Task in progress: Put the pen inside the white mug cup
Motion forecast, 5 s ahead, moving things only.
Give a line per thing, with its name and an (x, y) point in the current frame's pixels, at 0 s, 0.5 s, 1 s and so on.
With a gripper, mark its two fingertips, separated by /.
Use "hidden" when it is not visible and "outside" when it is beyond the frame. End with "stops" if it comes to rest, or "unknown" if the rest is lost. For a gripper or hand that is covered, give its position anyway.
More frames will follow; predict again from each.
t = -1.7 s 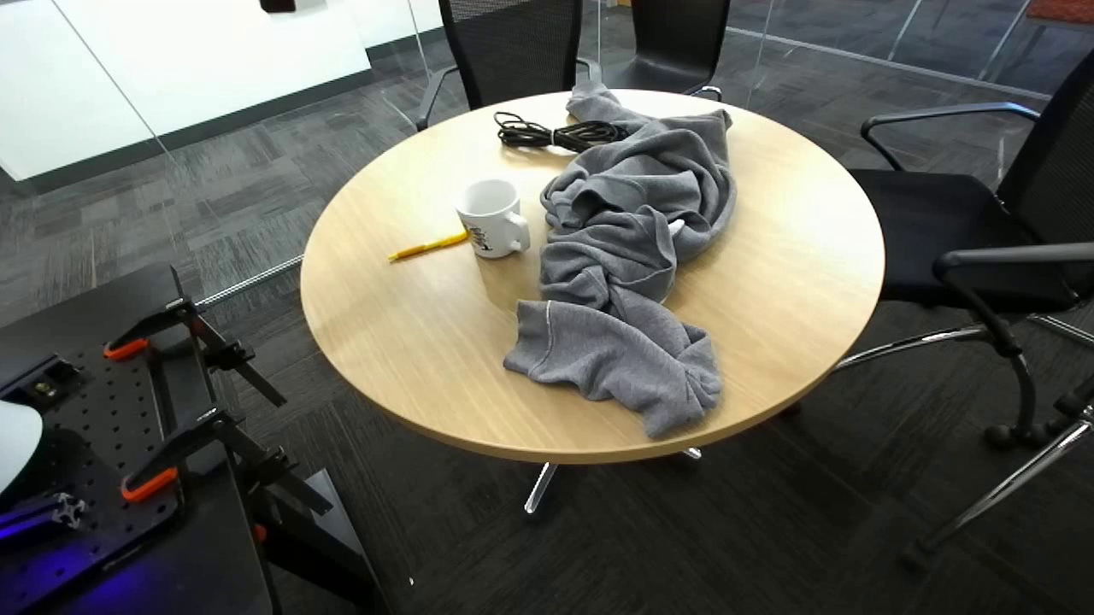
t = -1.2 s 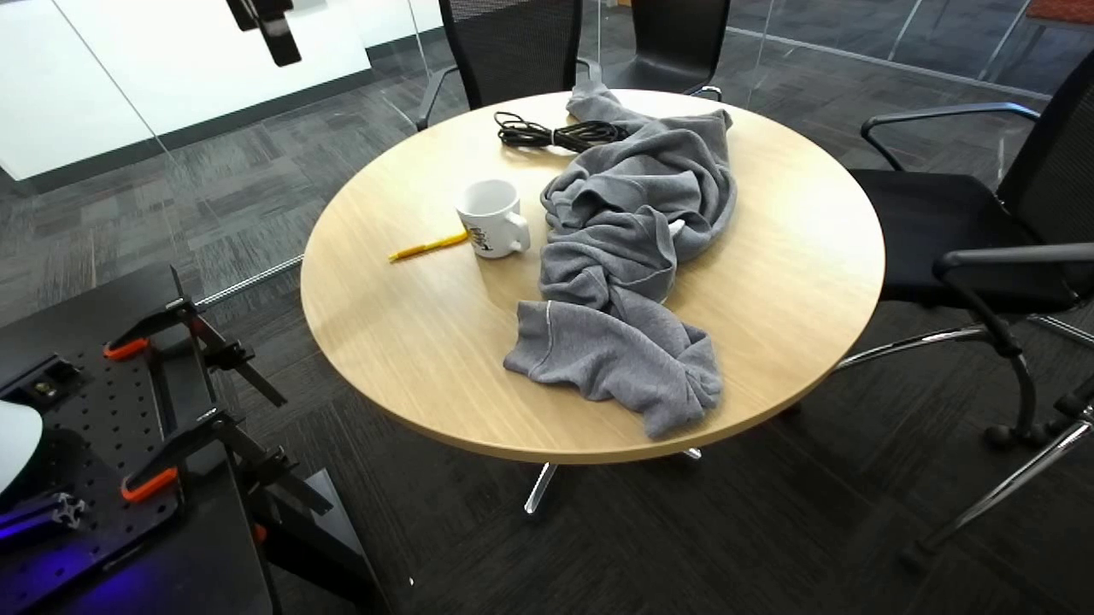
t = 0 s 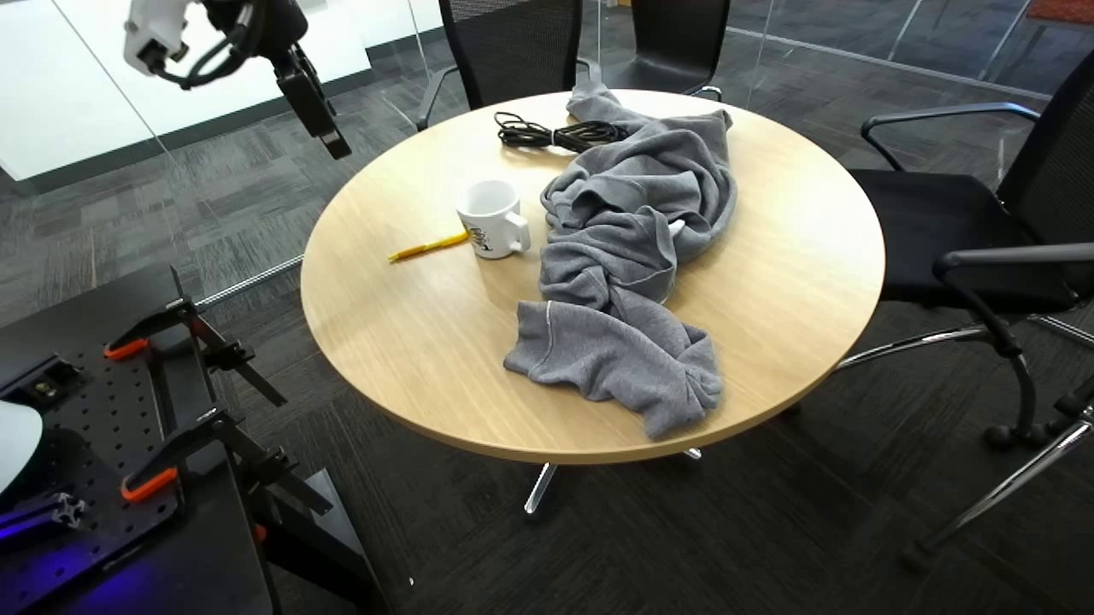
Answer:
yellow pen: (432, 244) (432, 244) (432, 244) (432, 244) (432, 244) (432, 244) (432, 244) (432, 244) (432, 240) (427, 235) (409, 214)
gripper: (345, 153)/(330, 118) (388, 184)/(374, 150) (402, 204)/(389, 171) (401, 214)/(390, 182) (415, 225)/(403, 193) (428, 238)/(415, 206) (439, 244)/(426, 212) (445, 248)/(437, 223) (449, 240)/(447, 234) (446, 237)/(444, 231) (427, 213)/(424, 209)

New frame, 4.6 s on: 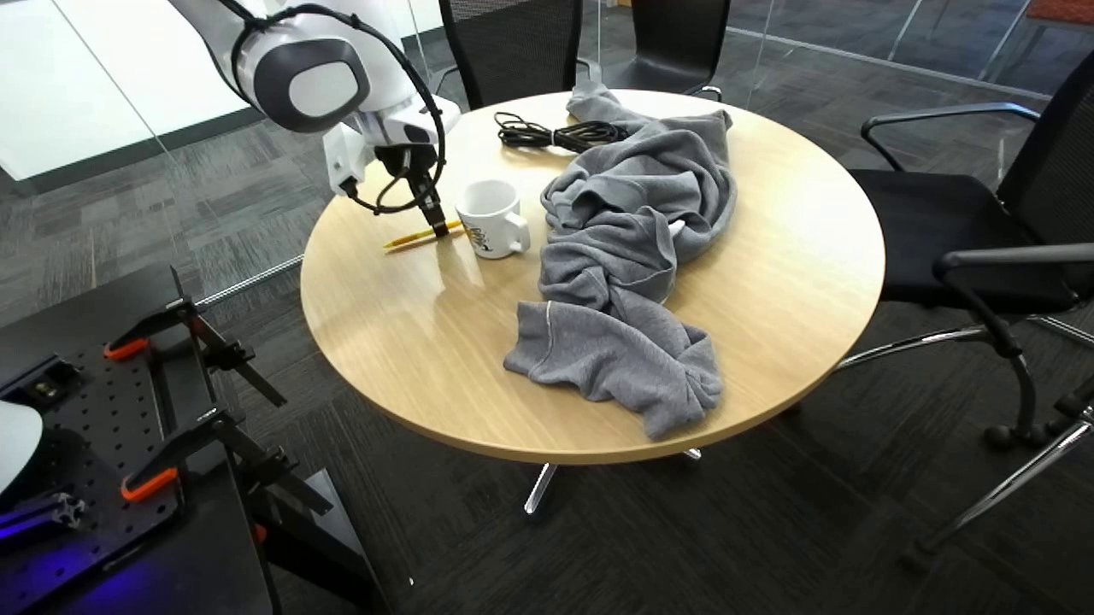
yellow pen: (426, 234) (404, 208) (359, 183) (361, 150) (395, 134) (431, 127) (457, 121) (475, 120) (478, 128) (477, 142) (489, 157)
gripper: (443, 233)/(441, 228) (424, 208)/(421, 203) (387, 184)/(382, 181) (379, 148)/(374, 145) (421, 131)/(418, 127) (457, 124)/(457, 118) (466, 121)/(467, 116) (491, 111)/(493, 105) (485, 125)/(489, 119) (481, 138)/(486, 132) (491, 154)/(495, 148)

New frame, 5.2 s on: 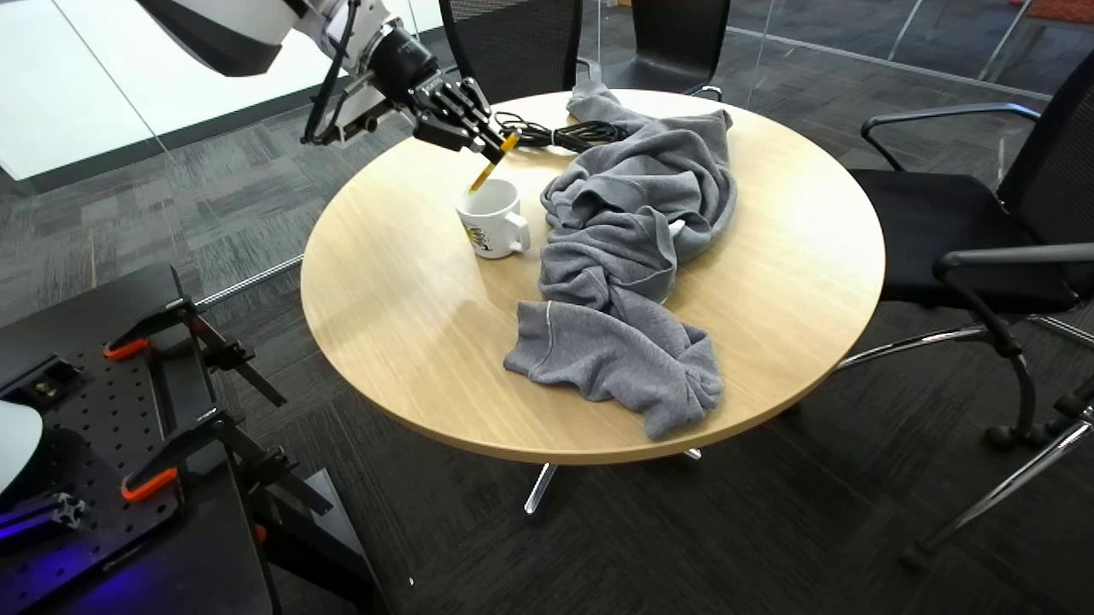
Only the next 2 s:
yellow pen: (496, 162) (507, 180) (496, 211) stops
gripper: (499, 159)/(504, 153) (512, 175)/(517, 169) (507, 168)/(523, 145) (498, 125)/(523, 85) (474, 44)/outside

